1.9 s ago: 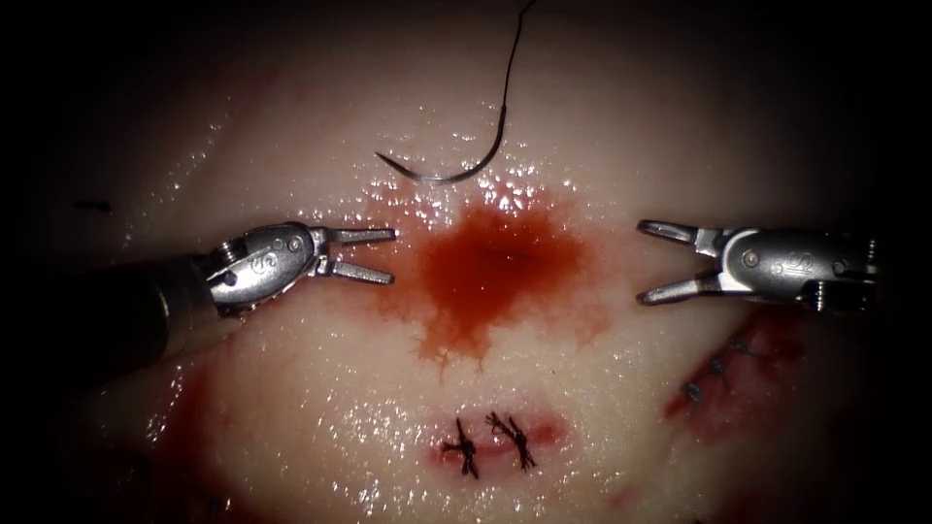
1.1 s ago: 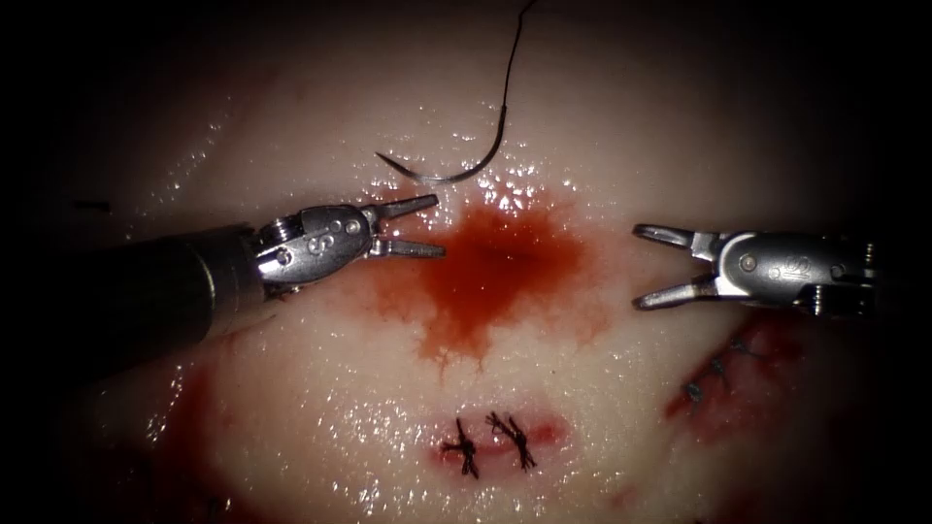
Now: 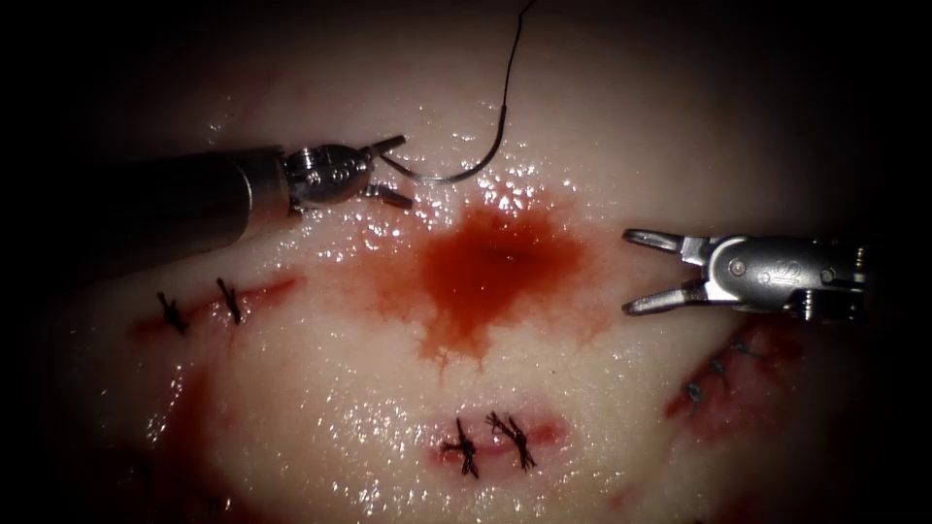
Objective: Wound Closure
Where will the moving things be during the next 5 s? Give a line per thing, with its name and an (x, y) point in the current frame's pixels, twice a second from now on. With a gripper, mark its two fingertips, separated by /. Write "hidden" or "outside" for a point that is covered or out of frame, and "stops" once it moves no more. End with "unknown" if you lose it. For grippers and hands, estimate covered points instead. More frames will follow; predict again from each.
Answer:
curved suture needle: (459, 160) (459, 160) (457, 162) (476, 170) (516, 192) (536, 216) (539, 227) (542, 237) (559, 255) (562, 262) (554, 269)
black suture thread: (515, 49) (515, 49) (468, 42) (460, 43) (500, 53) (526, 67) (536, 73) (546, 80) (568, 92) (575, 99) (580, 99)
left gripper: (405, 138)/(412, 204) (409, 141)/(412, 191) (419, 177)/(420, 202) (438, 203)/(438, 220) (468, 220)/(471, 235) (482, 241)/(486, 255) (488, 251)/(494, 263) (495, 261)/(501, 271) (473, 215)/(495, 344) (491, 204)/(517, 327) (507, 226)/(527, 327)
right gripper: (623, 234)/(623, 309) (617, 237)/(617, 313) (613, 225)/(609, 298) (589, 215)/(579, 282) (572, 192)/(561, 250) (571, 177)/(560, 228) (566, 184)/(558, 219) (561, 191)/(556, 210) (584, 196)/(581, 218) (581, 205)/(581, 229) (573, 215)/(574, 239)

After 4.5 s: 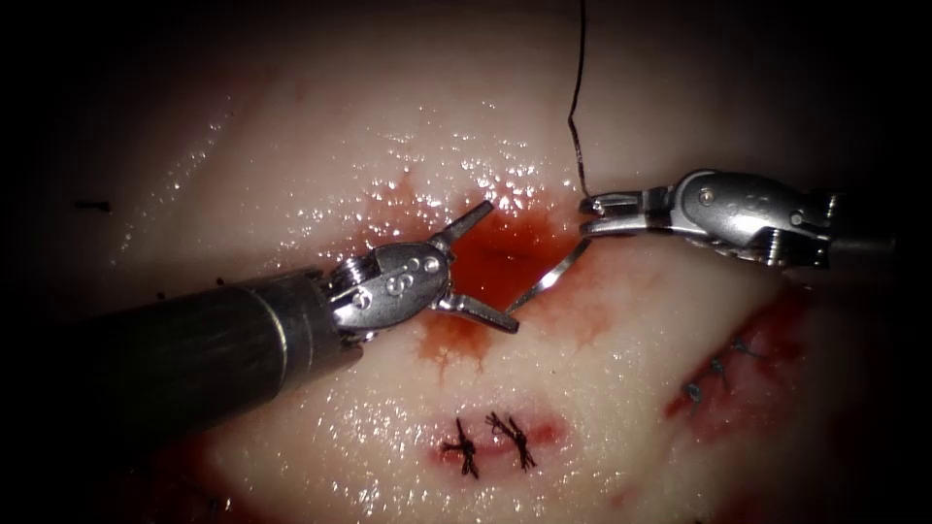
curved suture needle: (562, 262) (554, 269) (545, 276) (537, 282) (527, 285) (530, 284) (531, 282) (529, 281) (528, 282) (534, 283) (547, 285)
black suture thread: (575, 99) (580, 99) (586, 99) (584, 101) (556, 114) (552, 123) (546, 129) (533, 136) (524, 140) (530, 149) (544, 173)
left gripper: (491, 204)/(517, 327) (507, 226)/(527, 327) (524, 247)/(537, 327) (539, 271)/(545, 325) (546, 298)/(549, 311) (548, 291)/(550, 302) (551, 285)/(552, 295) (552, 283)/(555, 294) (554, 283)/(557, 293) (558, 284)/(561, 294) (567, 283)/(570, 293)
right gripper: (581, 205)/(581, 229) (573, 215)/(574, 239) (564, 224)/(567, 250) (558, 232)/(562, 260) (558, 236)/(562, 262) (549, 208)/(549, 270) (544, 183)/(539, 270) (550, 164)/(531, 249) (549, 154)/(522, 239) (544, 169)/(522, 243) (547, 201)/(536, 245)

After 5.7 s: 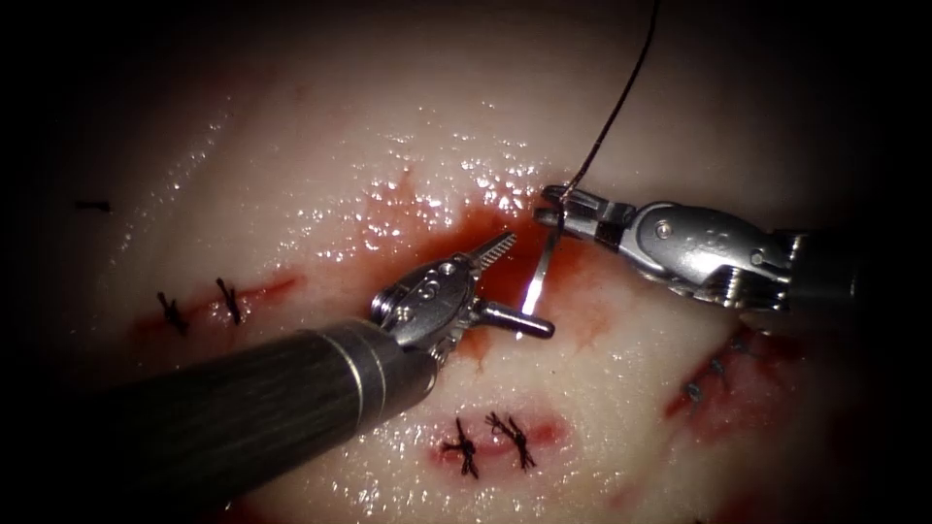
curved suture needle: (548, 258) (559, 265) (552, 251) (543, 231) (532, 201) (522, 197) (510, 204) (498, 211) (487, 225) (482, 235) (489, 238)
black suture thread: (619, 105) (612, 70) (651, 81) (665, 103) (641, 143) (632, 161) (611, 183) (587, 208) (572, 221) (571, 229) (585, 229)
left gripper: (514, 234)/(552, 332) (488, 231)/(514, 332) (486, 237)/(497, 282) (483, 246)/(484, 257) (479, 261)/(479, 270) (474, 274)/(473, 283) (471, 283)/(469, 291) (467, 291)/(466, 298) (464, 293)/(461, 301) (459, 295)/(457, 303) (455, 295)/(453, 304)
right gripper: (545, 191)/(536, 214) (559, 196)/(553, 215) (541, 188)/(537, 208) (526, 171)/(523, 192) (517, 141)/(513, 163) (508, 138)/(504, 158) (496, 148)/(493, 168) (482, 160)/(481, 179) (472, 179)/(471, 198) (469, 194)/(467, 213) (476, 201)/(474, 219)

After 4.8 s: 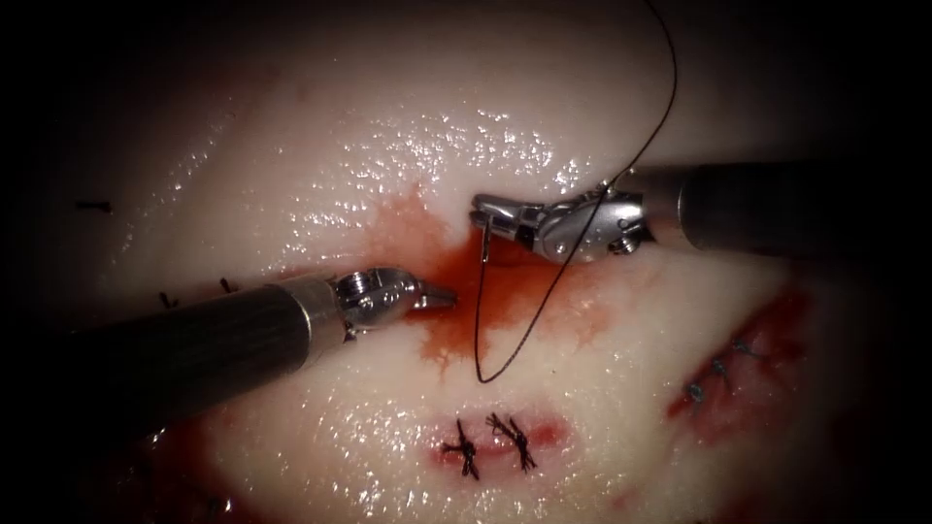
curved suture needle: (485, 237) (495, 239) (485, 250) (476, 254) (473, 253) (478, 255) (486, 252) (486, 250) (483, 248) (479, 242) (495, 226)
black suture thread: (581, 230) (591, 229) (571, 239) (554, 245) (550, 242) (557, 240) (576, 238) (568, 237) (552, 235) (550, 229) (565, 213)
left gripper: (456, 295)/(454, 304) (453, 294)/(451, 303) (451, 295)/(450, 304) (450, 296)/(449, 305) (448, 296)/(447, 305) (447, 295)/(446, 304) (446, 295)/(445, 304) (446, 295)/(445, 304) (447, 296)/(446, 304) (449, 297)/(447, 306) (486, 269)/(485, 279)
right gripper: (473, 199)/(472, 217) (481, 204)/(478, 221) (479, 217)/(475, 234) (475, 221)/(472, 239) (474, 220)/(470, 239) (478, 225)/(475, 245) (504, 209)/(506, 256) (504, 202)/(509, 258) (490, 205)/(493, 254) (469, 215)/(466, 233) (484, 192)/(482, 213)

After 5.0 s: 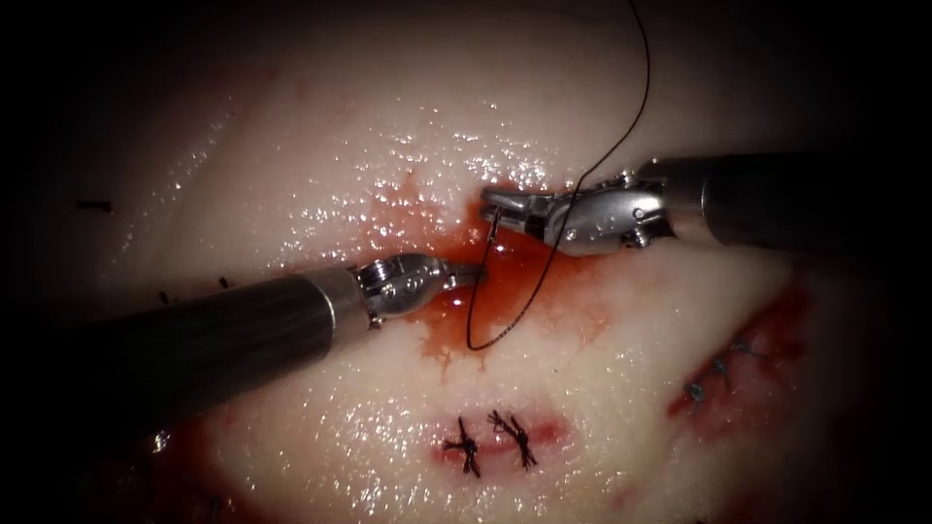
curved suture needle: (495, 226) (505, 222) (512, 215) (516, 200) (513, 187) (507, 173) (478, 176) (469, 191) stops
black suture thread: (565, 213) (591, 206) (601, 196) (603, 164) (588, 117) (482, 112) (473, 109) (470, 121) (469, 128) (470, 137) (485, 148)
left gripper: (486, 269)/(485, 279) (499, 271)/(498, 279) (502, 271)/(502, 280) (499, 274)/(497, 283) (495, 277)/(493, 285) (488, 274)/(486, 284) (476, 275)/(475, 285) (472, 278)/(469, 287) stops
right gripper: (484, 192)/(482, 213) (490, 190)/(488, 211) (496, 183)/(495, 206) (500, 169)/(500, 190) (502, 153)/(500, 173) (489, 143)/(488, 159) (495, 108)/(495, 124) (507, 114)/(495, 170) (475, 130)/(464, 189) (451, 147)/(440, 199) (457, 164)/(452, 181)

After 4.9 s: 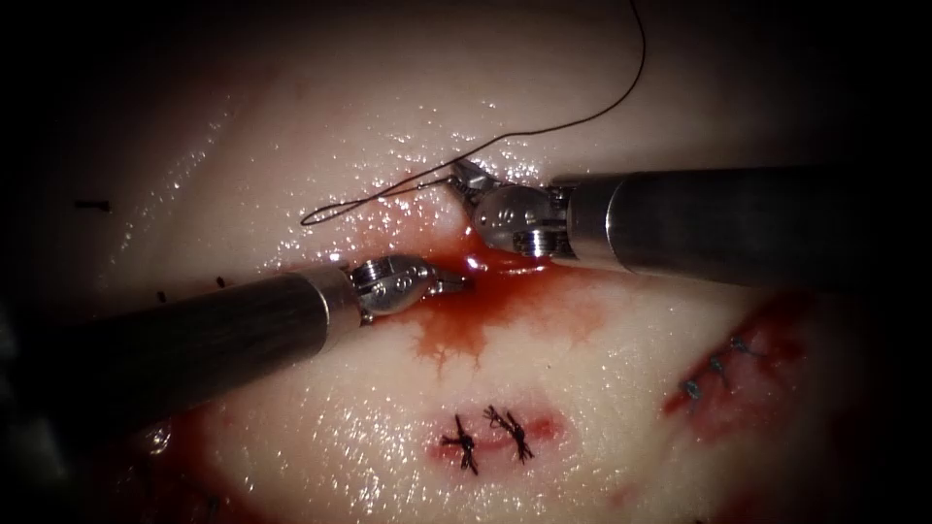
curved suture needle: (465, 194) (481, 194) (502, 180) (505, 175) (490, 178) (475, 181) (463, 183) (459, 184) (459, 185) (460, 180) (459, 189)
black suture thread: (479, 147) (510, 150) (568, 105) (491, 130) (481, 133) (472, 136) (465, 139) (463, 140) (463, 141) (465, 142) (469, 147)
right gripper: (454, 163)/(449, 179) (466, 166)/(465, 186) (491, 153)/(489, 173) (486, 147)/(485, 164) (480, 148)/(471, 182) (473, 148)/(458, 199) (457, 143)/(438, 204) (446, 140)/(426, 197) (463, 142)/(443, 191) (460, 138)/(447, 162) (455, 146)/(443, 164)

